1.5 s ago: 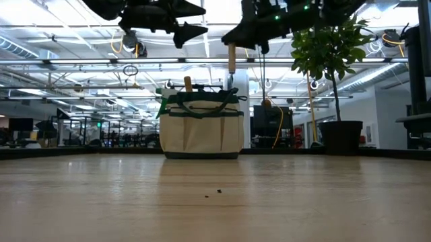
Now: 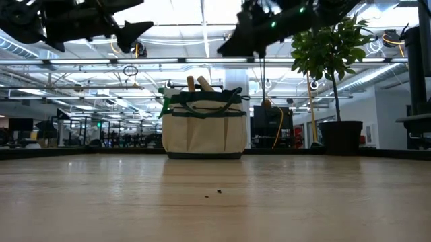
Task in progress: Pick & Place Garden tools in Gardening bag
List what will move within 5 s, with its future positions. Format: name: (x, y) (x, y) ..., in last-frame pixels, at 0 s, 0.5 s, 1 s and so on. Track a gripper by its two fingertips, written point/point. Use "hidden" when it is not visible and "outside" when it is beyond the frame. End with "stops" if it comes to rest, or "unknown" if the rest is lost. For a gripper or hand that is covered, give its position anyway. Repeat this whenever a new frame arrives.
robot's left gripper: (153, 20)/outside (151, 19)/outside (130, 5)/outside (116, 14)/outside (100, 27)/(80, 6) (98, 24)/(74, 2) (102, 37)/(85, 17) (102, 35)/(85, 13) stops
robot's right gripper: (217, 53)/(222, 56) (253, 15)/(253, 15) (280, 23)/(280, 23) (303, 42)/(303, 42) (320, 66)/(320, 66) (322, 71)/(322, 71) (325, 76)/(325, 76) stops

